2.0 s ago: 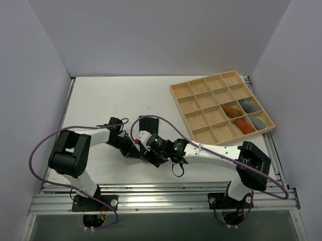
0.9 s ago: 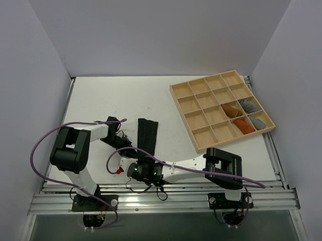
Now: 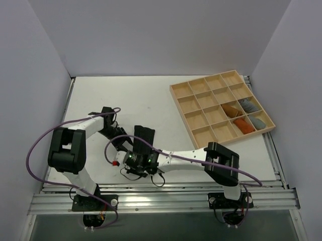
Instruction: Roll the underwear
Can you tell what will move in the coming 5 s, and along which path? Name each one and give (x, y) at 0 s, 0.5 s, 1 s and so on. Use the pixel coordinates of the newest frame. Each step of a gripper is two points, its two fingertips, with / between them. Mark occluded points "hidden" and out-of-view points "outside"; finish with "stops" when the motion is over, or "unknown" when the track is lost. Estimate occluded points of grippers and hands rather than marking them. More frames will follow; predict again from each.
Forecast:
robot's left gripper: (130, 153)/(136, 147) (126, 156)/(131, 151) (128, 154)/(133, 148) (129, 154)/(135, 146) (130, 159)/(135, 150) (133, 155)/(133, 155) (133, 155)/(134, 154) (133, 156)/(134, 155) (133, 156)/(134, 154) (131, 157)/(135, 150) (130, 158)/(134, 149)
robot's right gripper: (140, 170)/(140, 170) (140, 160)/(140, 160) (139, 156)/(139, 156) (137, 158)/(137, 158) (136, 159)/(136, 159) (135, 160)/(135, 159) (132, 157)/(136, 152) (136, 151)/(142, 145) (139, 150)/(140, 149) (133, 155)/(135, 153) (132, 158)/(135, 155)

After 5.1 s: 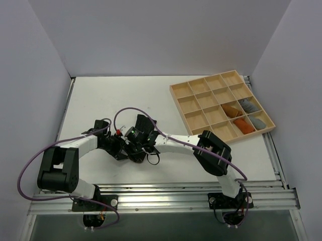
robot's left gripper: (130, 157)/(134, 148) (133, 153)/(133, 151) (134, 154)/(135, 153) (134, 153)/(135, 152) (126, 148)/(130, 143) (123, 149)/(128, 143) (125, 151)/(131, 142) (125, 155)/(131, 146) (126, 155)/(131, 147) (126, 153)/(130, 146) (128, 151)/(131, 144)
robot's right gripper: (131, 158)/(135, 155) (131, 159)/(136, 154) (135, 160)/(139, 155) (140, 158)/(142, 156) (134, 155)/(135, 154) (137, 153)/(138, 153) (134, 155)/(135, 155) (132, 156)/(132, 156) (132, 154)/(133, 154) (133, 150)/(133, 150) (133, 149)/(133, 150)

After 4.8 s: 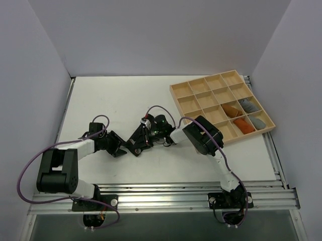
robot's left gripper: (126, 152)/(131, 145) (128, 149)/(132, 141) (130, 148)/(134, 141) (130, 148)/(134, 142) (128, 148)/(133, 140) (130, 145)/(134, 138) (133, 142)/(134, 140) (132, 142)/(134, 140) (129, 144)/(131, 142) stops
robot's right gripper: (133, 150)/(133, 150) (132, 147)/(134, 148) (134, 146)/(136, 147) (136, 145)/(136, 145) (136, 145)/(136, 145) (136, 145)/(136, 146) (135, 146)/(136, 146) (136, 142)/(140, 142) (133, 151)/(138, 147) (133, 148)/(137, 143) (128, 148)/(132, 144)

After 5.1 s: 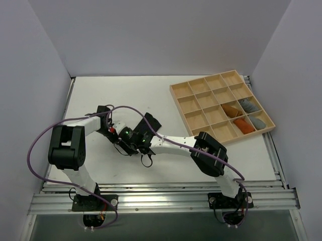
black pinstriped underwear: (143, 132) (142, 132) (142, 132) (142, 133) (141, 135) (139, 136) (139, 136) (136, 137) stops
robot's left gripper: (128, 145)/(130, 143) (128, 145)/(130, 143) (127, 145)/(129, 143) (118, 147)/(125, 141) (117, 149)/(125, 142) (122, 151)/(128, 146) (125, 149)/(126, 148) (125, 149)/(125, 148) (122, 149)/(122, 149) stops
robot's right gripper: (128, 149)/(132, 144) (129, 150)/(132, 146) (131, 146)/(132, 146) (130, 146)/(131, 146) (128, 150)/(128, 150) (127, 151)/(127, 151) (129, 150)/(130, 149) (140, 141)/(141, 141) (142, 141)/(143, 141) (128, 151)/(133, 147) (122, 156)/(127, 150)

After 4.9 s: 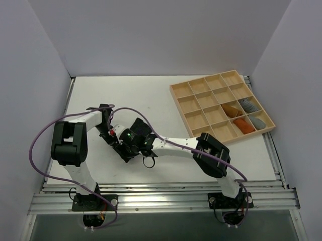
black pinstriped underwear: (134, 138) (134, 138) (135, 137) (133, 136) (132, 135) (133, 136) (134, 136) (136, 140) (139, 142) (139, 146) (139, 147)
robot's left gripper: (122, 150)/(123, 149) (122, 150)/(122, 149) (119, 151)/(122, 148) (110, 147)/(118, 140) (109, 145)/(117, 138) (116, 147)/(122, 140) (120, 145)/(123, 142) (125, 150)/(128, 148) (125, 155)/(128, 153) (120, 152)/(128, 147) (119, 150)/(128, 145)
robot's right gripper: (123, 157)/(128, 150) (122, 158)/(126, 151) (125, 153)/(126, 153) (126, 149)/(126, 148) (124, 149)/(124, 148) (124, 149)/(124, 148) (126, 148)/(127, 148) (127, 155)/(131, 152) (127, 155)/(129, 153) (133, 153)/(133, 153) (135, 153)/(135, 153)

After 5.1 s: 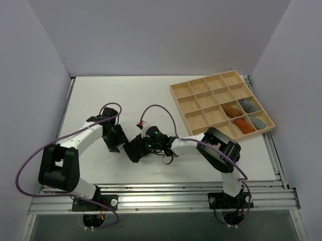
black pinstriped underwear: (139, 147) (139, 147) (141, 144) (142, 144) (143, 144) (141, 146) (142, 145) (143, 145) (144, 146) (145, 148) (146, 149)
robot's left gripper: (120, 151)/(129, 146) (127, 151)/(133, 147) (129, 149)/(131, 148) (130, 149)/(131, 148) (130, 149)/(131, 149) (124, 147)/(131, 142) (126, 148)/(134, 142) (134, 147)/(137, 146) (135, 150)/(138, 148) (134, 153)/(137, 152) (133, 156)/(136, 154)
robot's right gripper: (135, 153)/(135, 153) (134, 153)/(135, 153) (130, 155)/(136, 151) (129, 158)/(135, 152) (133, 157)/(134, 156) (137, 155)/(138, 154) (139, 154)/(139, 154) (138, 154)/(139, 154) (137, 159)/(143, 156) (135, 157)/(141, 153) (134, 160)/(138, 157)

